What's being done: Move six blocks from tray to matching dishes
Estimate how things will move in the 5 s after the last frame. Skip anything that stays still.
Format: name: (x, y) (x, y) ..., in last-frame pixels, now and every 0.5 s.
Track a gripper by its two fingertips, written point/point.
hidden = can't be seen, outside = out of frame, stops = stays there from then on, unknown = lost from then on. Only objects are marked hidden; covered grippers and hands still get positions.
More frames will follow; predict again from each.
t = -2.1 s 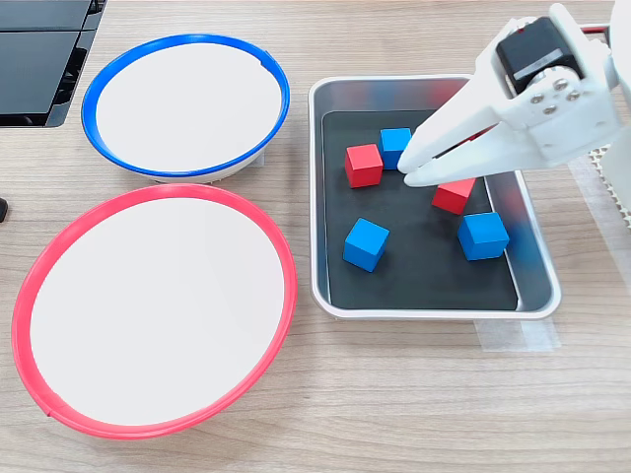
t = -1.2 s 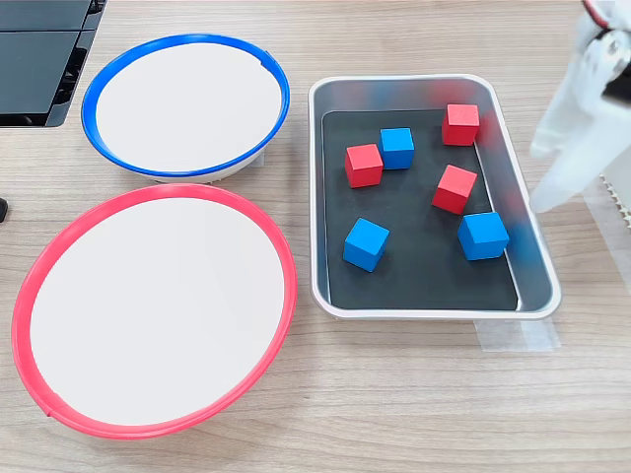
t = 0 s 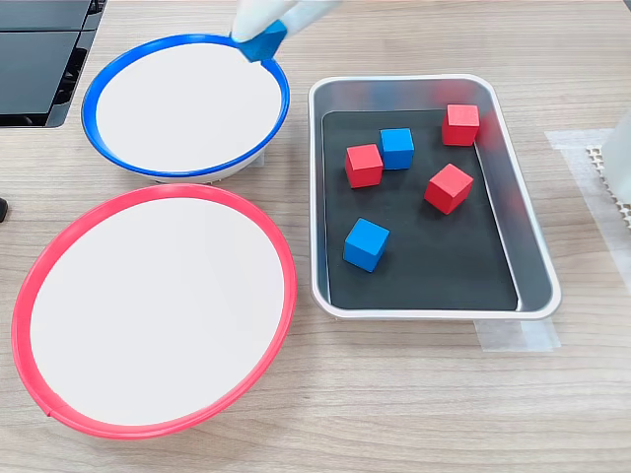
blue cube: (259, 39) (226, 76) (193, 112) (174, 134) stops
red cube: (364, 166) (364, 166) (364, 166) (361, 162) (305, 174) (201, 230) (136, 306) stops
blue cube: (366, 244) (366, 244) (366, 244) (366, 244) (366, 244) (366, 244) (366, 244) (366, 244) (354, 172) (320, 114) (221, 120)
gripper: (261, 51)/(259, 51) (238, 102)/(215, 107) (367, 119)/(360, 135) (361, 151)/(358, 177) (344, 148)/(343, 150) (232, 272)/(207, 286) (369, 157)/(368, 158) (396, 211)/(379, 237) (385, 224)/(379, 233) (296, 62)/(293, 63) (226, 96)/(191, 95)

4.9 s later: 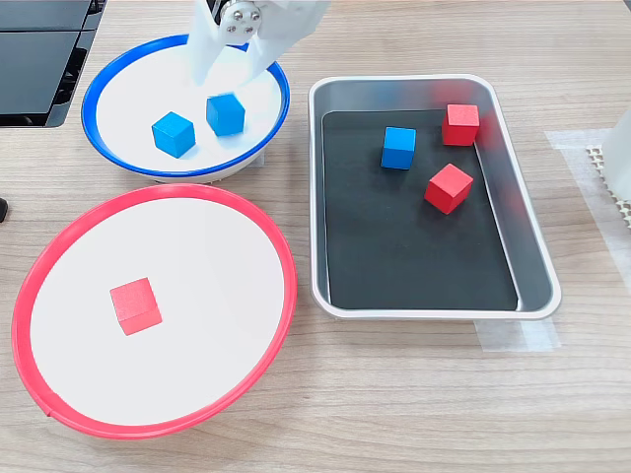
blue cube: (226, 114) (200, 143) (200, 143) (200, 143) (200, 143) (200, 143) (199, 143) (195, 145) (193, 149) (191, 152) (190, 154)
blue cube: (398, 148) (398, 148) (399, 148) (400, 149) (400, 149) (372, 120) (282, 91) (209, 115) (206, 116) stops
gripper: (231, 95)/(208, 94) (350, 61)/(350, 61) (416, 129)/(391, 124) (396, 144)/(372, 140) (425, 137)/(401, 136) (415, 161)/(410, 161) (251, 58)/(248, 57) (285, 85)/(274, 83) (465, 172)/(436, 185) (458, 175)/(436, 192) (472, 166)/(453, 183)

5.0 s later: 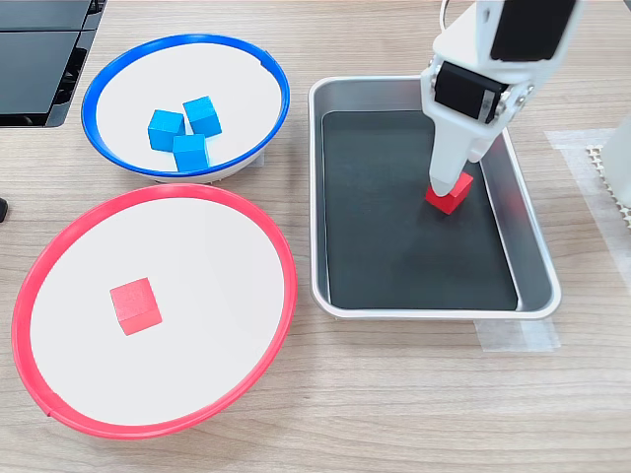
red cube: (136, 306) (136, 306) (136, 306) (134, 308) (131, 309) (129, 309) (129, 309) (129, 309) (123, 309) stops
red cube: (449, 188) (456, 186) (249, 212) (223, 247) (197, 282) (175, 310) (175, 310) (175, 310) (161, 331) (155, 339) (155, 339)
red cube: hidden hidden (460, 125) (460, 125) (460, 125) (460, 125) (460, 125) (350, 156) (219, 256) (167, 296) (167, 296)
gripper: (472, 166)/(453, 183) (462, 184)/(457, 189) (258, 214)/(255, 215) (281, 204)/(275, 207) (456, 99)/(451, 104) (455, 99)/(449, 122) (464, 122)/(460, 142) (346, 150)/(344, 151) (250, 293)/(205, 329) (280, 92)/(280, 92) (368, 149)/(368, 149)

